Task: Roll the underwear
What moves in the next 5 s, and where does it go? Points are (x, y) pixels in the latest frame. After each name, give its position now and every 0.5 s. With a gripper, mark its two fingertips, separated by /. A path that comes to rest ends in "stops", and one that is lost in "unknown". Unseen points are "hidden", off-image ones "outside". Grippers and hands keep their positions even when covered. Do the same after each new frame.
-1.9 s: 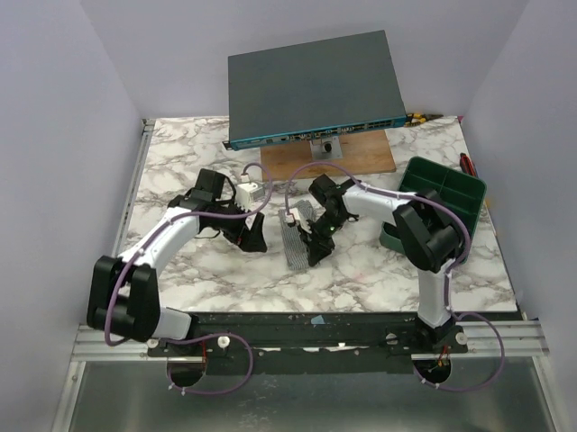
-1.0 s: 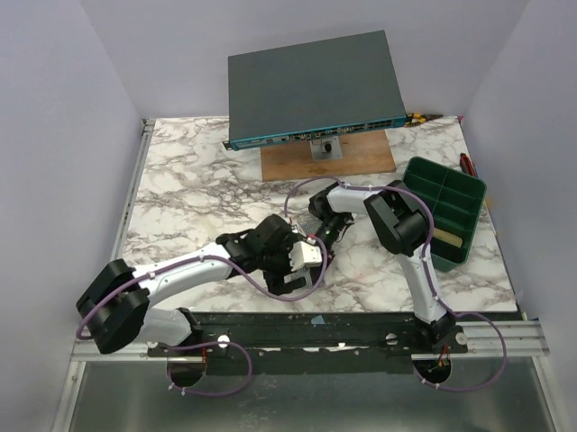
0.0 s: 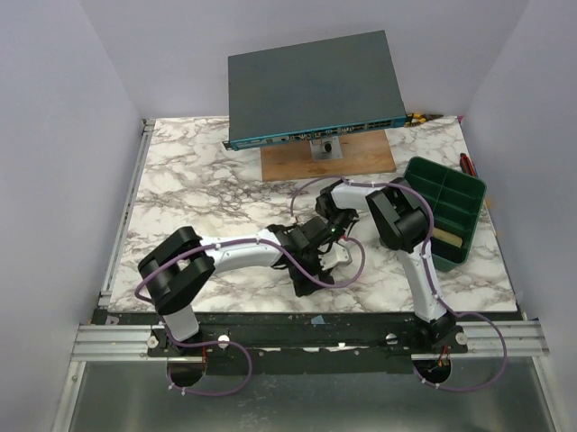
robot's left gripper: (303, 267)/(310, 294) (308, 267)/(316, 293) (311, 266)/(318, 292) (312, 273)/(317, 291) (315, 278)/(316, 282) (317, 278)/(318, 282) (314, 276)/(315, 278) (313, 274)/(315, 274) (312, 273)/(314, 272) stops
robot's right gripper: (322, 281)/(322, 281) (327, 280)/(327, 280) (327, 280)/(327, 280) (327, 280)/(328, 280) (328, 279)/(329, 278) (330, 249)/(334, 245) (332, 242)/(337, 235) (335, 246)/(341, 232) (333, 247)/(338, 228) (328, 270)/(327, 246) (329, 273)/(326, 251)

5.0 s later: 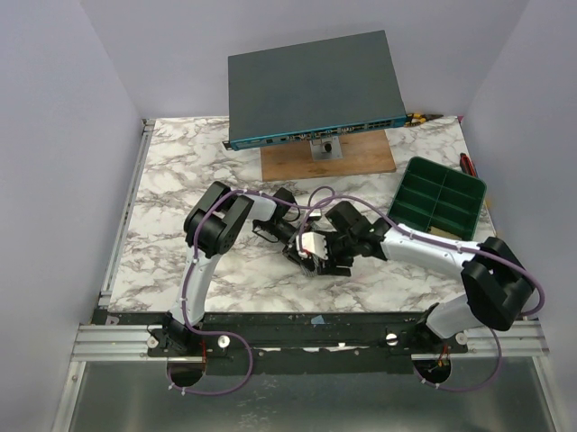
grey striped underwear: (315, 252) (315, 251) (314, 251) (312, 251) (308, 250) (300, 252) (292, 257) (294, 263) (297, 265) (302, 266) (317, 266)
robot's left gripper: (313, 269)/(314, 268) (313, 269)/(314, 268) (312, 269)/(314, 268) (309, 268)/(316, 263) (284, 252)/(297, 247) (255, 237)/(270, 236) (226, 234)/(245, 243) (211, 241)/(232, 261) (239, 245)/(251, 273) (285, 253)/(292, 282) (302, 260)/(309, 289)
robot's right gripper: (328, 273)/(326, 251) (326, 271)/(323, 253) (323, 263)/(322, 260) (322, 266)/(321, 262) (321, 271)/(320, 268) (314, 272)/(313, 269) (307, 278)/(306, 275) (304, 284)/(304, 283) (303, 283)/(303, 283) (308, 282)/(309, 281) (321, 283)/(322, 283)

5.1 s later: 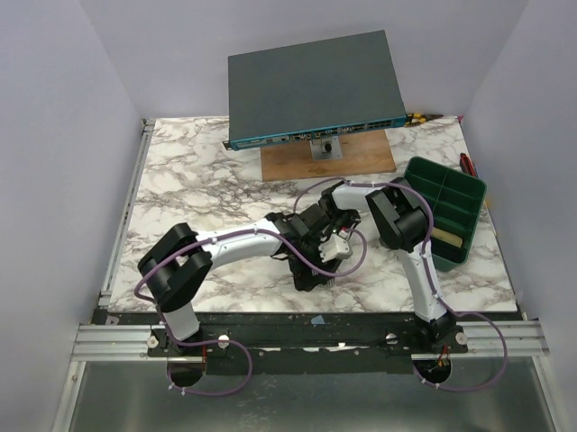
grey striped underwear: (320, 266) (326, 266) (326, 266) (326, 266) (326, 266) (328, 266) (333, 266) (338, 266) (343, 262) (346, 259) (348, 257)
robot's left gripper: (304, 262)/(310, 290) (309, 267)/(313, 296) (313, 253)/(316, 285) (317, 261)/(317, 291) (314, 267)/(315, 293) (317, 270)/(318, 288) (321, 276)/(321, 283) (324, 277)/(325, 284) (330, 276)/(330, 282) (332, 274)/(333, 280) (335, 272)/(336, 277)
robot's right gripper: (323, 283)/(324, 283) (329, 284)/(330, 284) (330, 284)/(330, 284) (330, 284)/(330, 284) (330, 284)/(331, 284) (331, 285)/(332, 285) (334, 286)/(335, 286) (337, 282)/(340, 282) (344, 272)/(349, 270) (347, 261)/(353, 256) (351, 252)/(356, 244)

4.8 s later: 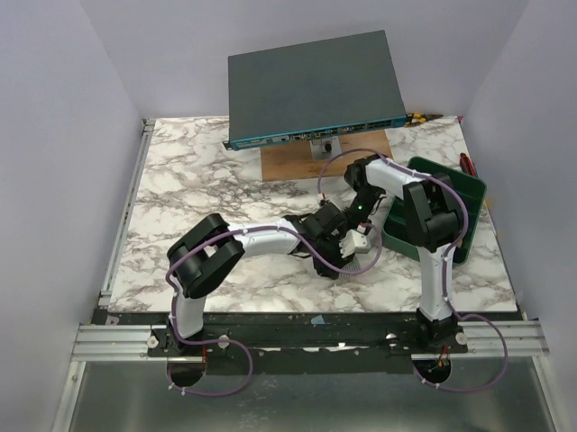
grey striped underwear: (347, 257) (349, 256) (354, 257) (362, 250) (353, 252) (347, 254) (338, 256) (330, 258) stops
robot's left gripper: (334, 272)/(335, 278) (335, 271)/(336, 276) (340, 272)/(340, 276) (347, 265)/(347, 269) (337, 267)/(339, 270) (334, 270)/(336, 272) (326, 270)/(329, 271) (321, 274)/(323, 273) stops
robot's right gripper: (350, 257)/(356, 250) (352, 245)/(357, 236) (353, 238)/(360, 225) (363, 225)/(373, 212) (381, 208)/(394, 196) (388, 208)/(401, 196) (391, 218)/(402, 205) (358, 256)/(362, 236) (339, 279)/(338, 258) (338, 274)/(337, 253) (336, 274)/(335, 256)

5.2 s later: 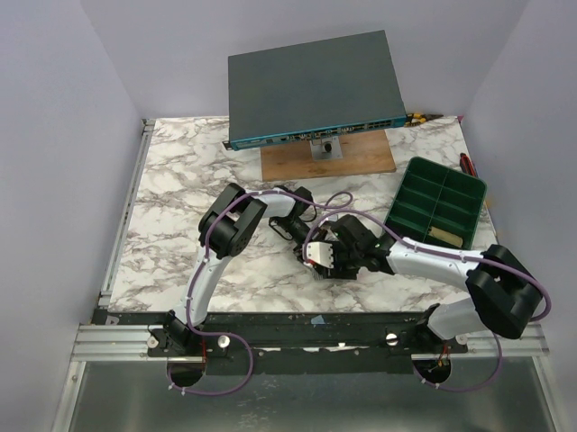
grey striped underwear: (328, 259) (323, 259) (316, 259) (315, 260) (312, 261) (305, 264) (305, 268) hidden hidden hidden hidden
robot's left gripper: (320, 274)/(322, 273) (319, 274)/(321, 273) (309, 269)/(318, 266) (294, 261)/(306, 260) (272, 240)/(284, 244) (230, 230)/(245, 241) (249, 242)/(259, 262) (285, 255)/(289, 279) (300, 260)/(301, 288) stops
robot's right gripper: (336, 272)/(335, 256) (335, 267)/(335, 262) (330, 268)/(329, 263) (329, 269)/(329, 264) (326, 269)/(326, 264) (320, 270)/(320, 266) (315, 280)/(316, 279) (316, 283)/(317, 282) stops

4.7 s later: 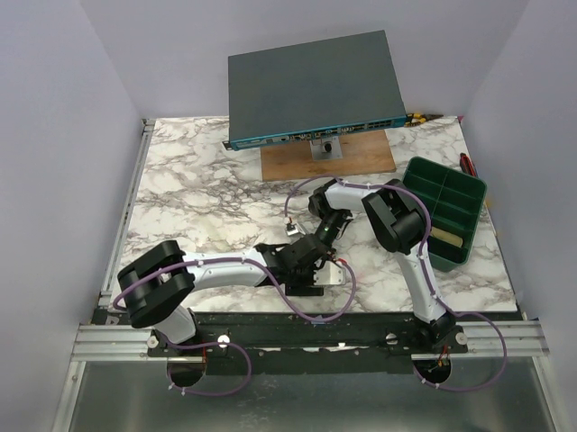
grey striped underwear: hidden hidden hidden (333, 271) (341, 265) (346, 261) stops
robot's left gripper: (302, 261)/(302, 286) (305, 262)/(305, 285) (313, 273)/(313, 283) (321, 276)/(321, 282) (332, 267)/(333, 273) (334, 266)/(335, 272) stops
robot's right gripper: (316, 283)/(317, 282) (322, 283)/(323, 283) (329, 283)/(331, 283) (336, 279)/(343, 276) (345, 261)/(354, 254) (351, 260)/(356, 253) (359, 261)/(362, 256) (362, 245)/(365, 237) (363, 228)/(366, 216) (375, 236)/(379, 220) (383, 218)/(395, 204)

